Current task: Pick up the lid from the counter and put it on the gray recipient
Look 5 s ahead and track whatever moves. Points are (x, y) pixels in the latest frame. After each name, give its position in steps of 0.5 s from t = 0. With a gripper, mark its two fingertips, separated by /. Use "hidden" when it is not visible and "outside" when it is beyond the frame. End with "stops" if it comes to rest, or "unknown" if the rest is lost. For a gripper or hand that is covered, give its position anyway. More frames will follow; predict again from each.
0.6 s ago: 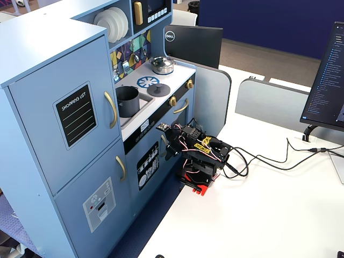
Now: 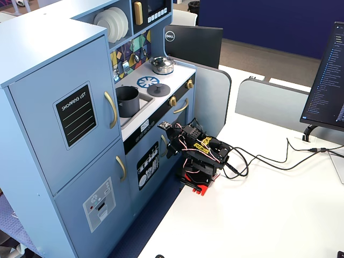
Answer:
gray pot lid: (159, 90) (159, 90) (159, 90) (159, 90) (159, 90) (159, 90) (159, 90) (159, 90) (156, 86) (149, 77) (136, 83)
black robot gripper: (167, 158)/(169, 157) (162, 132)/(165, 130) (156, 105)/(161, 103) (155, 93)/(169, 89) (153, 90)/(168, 85) (150, 89)/(164, 85) (148, 89)/(161, 85) (150, 88)/(160, 85) (150, 84)/(156, 82) (143, 74)/(149, 72) (129, 80)/(135, 77)

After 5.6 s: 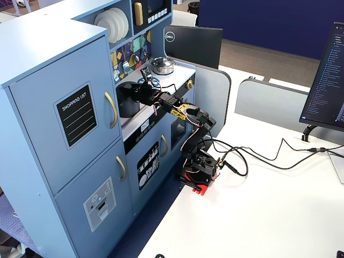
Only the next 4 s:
black robot gripper: (120, 89)/(126, 86) (119, 90)/(125, 87) (118, 90)/(124, 87) (118, 90)/(123, 87) (116, 94)/(125, 86) (123, 90)/(135, 83) (146, 111)/(151, 108) (169, 152)/(171, 151) (166, 160)/(167, 159)

